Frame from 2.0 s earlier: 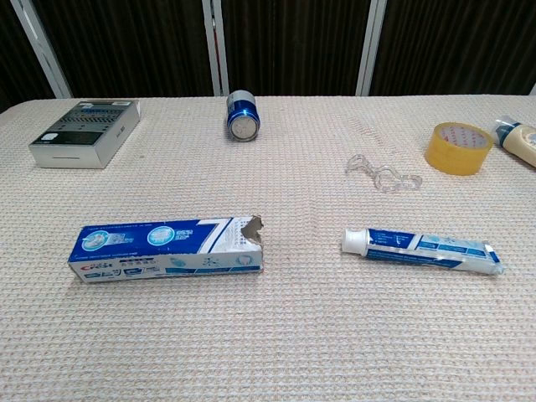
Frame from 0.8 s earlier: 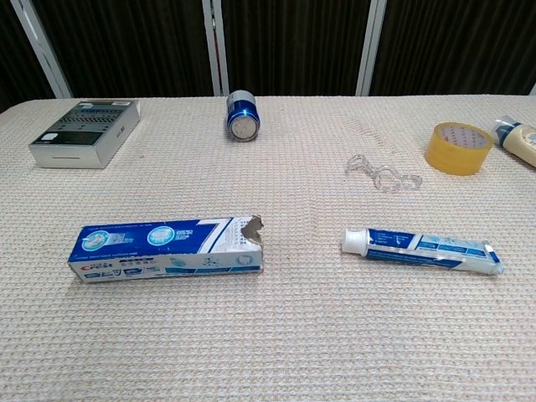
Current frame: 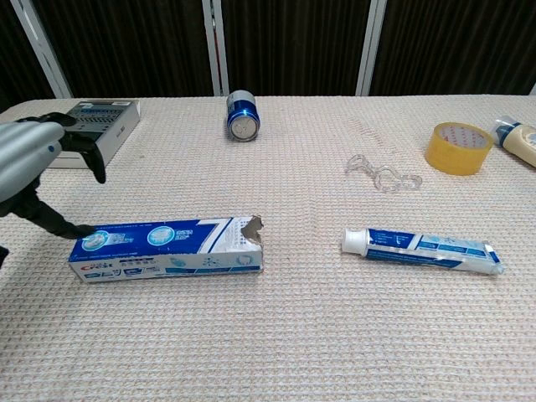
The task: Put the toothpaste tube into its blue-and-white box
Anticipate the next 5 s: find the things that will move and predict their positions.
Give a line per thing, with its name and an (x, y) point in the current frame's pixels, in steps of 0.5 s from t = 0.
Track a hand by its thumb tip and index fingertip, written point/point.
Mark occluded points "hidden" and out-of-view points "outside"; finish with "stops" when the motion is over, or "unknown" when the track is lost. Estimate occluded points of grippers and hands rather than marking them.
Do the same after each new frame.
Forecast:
blue-and-white toothpaste box: (167, 249) (167, 249) (167, 249) (169, 247) (169, 233) (163, 204) (124, 137) (80, 63) (61, 40) (53, 55) (52, 75)
left robot hand: (93, 229)/(102, 180) (129, 264)/(137, 201) (132, 273)/(146, 207) (145, 272)/(159, 217) (158, 253)/(163, 212) (155, 221)/(154, 180) (116, 153)/(110, 110) (64, 89)/(57, 34) (38, 71)/(28, 10) (25, 83)/(20, 22) (24, 100)/(24, 41)
right robot hand: outside outside outside outside outside outside outside outside (483, 258)/(451, 207) (470, 256)/(441, 208) (465, 261)/(439, 215)

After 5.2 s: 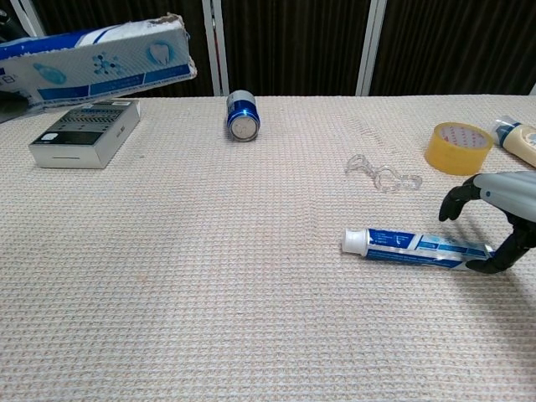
blue-and-white toothpaste box: (52, 79) (49, 85) (45, 93) (50, 111) (66, 140) (71, 239) (36, 205) (37, 158) (81, 134) (109, 129) (112, 121)
toothpaste tube with white cap: (421, 250) (421, 250) (425, 248) (427, 234) (433, 181) (416, 88) (406, 60) (412, 28) (396, 5) (368, 0) (355, 14)
left robot hand: (26, 104)/(25, 45) (25, 109)/(23, 52) (20, 117)/(18, 60) (27, 139)/(28, 82) (36, 176)/(42, 110) (28, 274)/(65, 199) (7, 242)/(28, 167) (18, 191)/(27, 125) (54, 167)/(66, 100) (78, 165)/(91, 91) (82, 158)/(94, 82)
right robot hand: (468, 265)/(442, 219) (467, 271)/(454, 240) (470, 270)/(464, 243) (473, 250)/(468, 224) (476, 183)/(474, 154) (465, 82)/(461, 43) (468, 42)/(463, 8) outside outside outside outside

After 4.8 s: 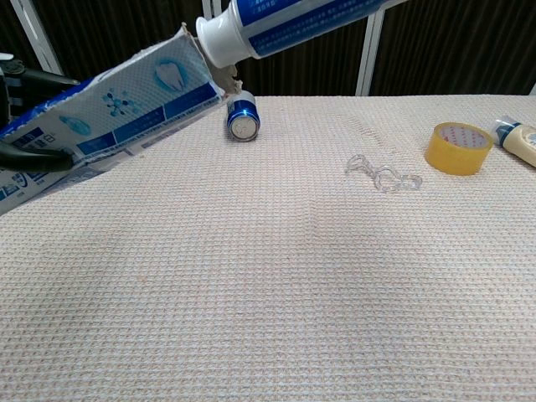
blue-and-white toothpaste box: (100, 124) (129, 117) (175, 117) (186, 102) (186, 102) (161, 78) (5, 46) hidden hidden hidden (12, 57)
toothpaste tube with white cap: (368, 0) (335, 35) (311, 65) (286, 51) (281, 48) hidden hidden hidden hidden hidden hidden
left robot hand: (70, 161)/(84, 85) (100, 153)/(111, 77) (144, 157)/(152, 84) (154, 147)/(159, 77) (155, 153)/(156, 81) (133, 133)/(117, 61) (116, 30)/(84, 0) (52, 33)/(33, 0) (59, 34)/(46, 0) (67, 39)/(57, 0) (72, 76)/(70, 55)
right robot hand: outside (439, 3)/(431, 0) (387, 50)/(387, 10) (355, 37)/(360, 2) (383, 65)/(399, 0) (437, 44)/(457, 0) (493, 55)/(511, 0) (503, 67)/(521, 0) (508, 70)/(524, 0) (514, 65)/(528, 0) (517, 77)/(515, 0)

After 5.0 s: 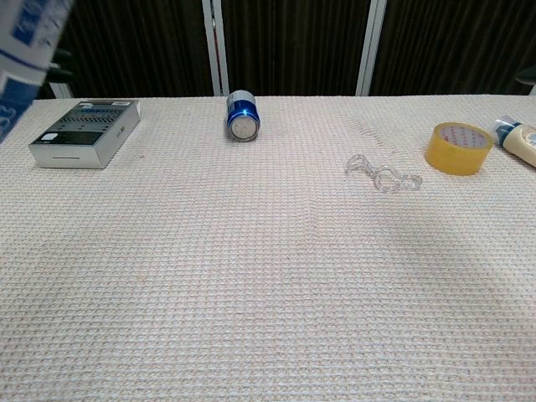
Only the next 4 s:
blue-and-white toothpaste box: (12, 57) (82, 218) (122, 218) (134, 198) (153, 196) (167, 223) stops
left robot hand: (72, 76)/(70, 55) (75, 234)/(89, 188) (109, 236)/(121, 194) (122, 214)/(130, 176) (142, 210)/(150, 175) (131, 223)/(161, 177) (85, 194)/(120, 140) outside outside
right robot hand: (517, 77)/(515, 0) (523, 98)/(479, 18) (532, 112)/(490, 21) (534, 125)/(499, 34) (534, 134)/(503, 51) (534, 138)/(508, 59) (528, 160)/(489, 100) (527, 180)/(495, 118) outside

